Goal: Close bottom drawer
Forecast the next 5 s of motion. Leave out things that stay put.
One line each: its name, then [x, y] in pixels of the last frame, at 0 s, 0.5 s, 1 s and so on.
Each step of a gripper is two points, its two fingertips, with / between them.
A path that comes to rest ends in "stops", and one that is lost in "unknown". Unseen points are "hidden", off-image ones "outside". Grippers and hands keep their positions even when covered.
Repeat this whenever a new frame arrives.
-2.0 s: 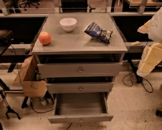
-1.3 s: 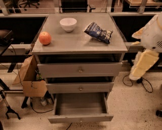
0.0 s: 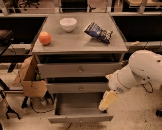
robot gripper: [106, 76]/[101, 109] [105, 79]/[100, 109] [104, 82]/[99, 110] [103, 85]/[97, 111] [102, 88]/[96, 113] [100, 90]/[97, 115] [100, 95]/[99, 119] [98, 100]/[98, 123] [96, 104]/[96, 125] [96, 104]/[95, 124] [96, 105]/[94, 121]

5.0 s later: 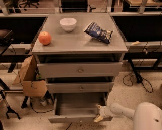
gray wooden drawer: [80, 108] [80, 108] [80, 106] [80, 106] [80, 105] stops
robot gripper: [96, 105]/[94, 121] [95, 108]/[94, 120] [95, 109]/[94, 116] [94, 109]/[94, 116] [94, 109]/[94, 115] [94, 105]/[93, 114] [94, 96]/[92, 114] [94, 94]/[92, 113] [93, 94]/[92, 111] [96, 93]/[93, 111] [96, 95]/[94, 115]

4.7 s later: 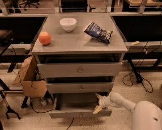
robot gripper: [96, 93]/[93, 113] [96, 96]/[95, 116] [95, 98]/[93, 116] [92, 100]/[91, 115] [89, 102]/[89, 113] [89, 104]/[89, 112] stops

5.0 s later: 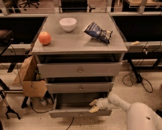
gray wooden drawer: [80, 104] [80, 104] [80, 104] [80, 104] [80, 104] [80, 104] [80, 104] [80, 102] [80, 101] stops
robot gripper: [90, 105]/[89, 111] [92, 101]/[91, 114] [95, 96]/[93, 117] [96, 103]/[94, 116] [97, 111]/[96, 116] [97, 115]/[97, 116] [96, 115]/[96, 116] [95, 113]/[95, 116] [95, 110]/[93, 116] [96, 109]/[93, 120] [96, 109]/[93, 120]

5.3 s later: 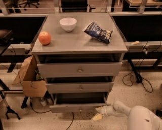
robot gripper: [95, 109]/[92, 119] [92, 108]/[91, 113] [91, 108]/[91, 112] [91, 107]/[91, 115] [92, 106]/[91, 118] [92, 106]/[91, 117] [91, 106]/[90, 113] [89, 105]/[88, 107] [87, 105]/[87, 106] [87, 105]/[87, 106] [89, 106]/[89, 108]

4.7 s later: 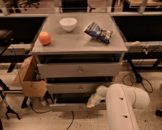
robot gripper: [87, 105]/[87, 106] [90, 107]/[90, 108] [93, 110]/[93, 112] [93, 111]/[93, 113] [91, 111]/[92, 113] [89, 110]/[90, 113] [88, 107]/[89, 114] [89, 105]/[90, 118] [89, 105]/[91, 120] [89, 105]/[91, 119] [89, 106]/[90, 114]

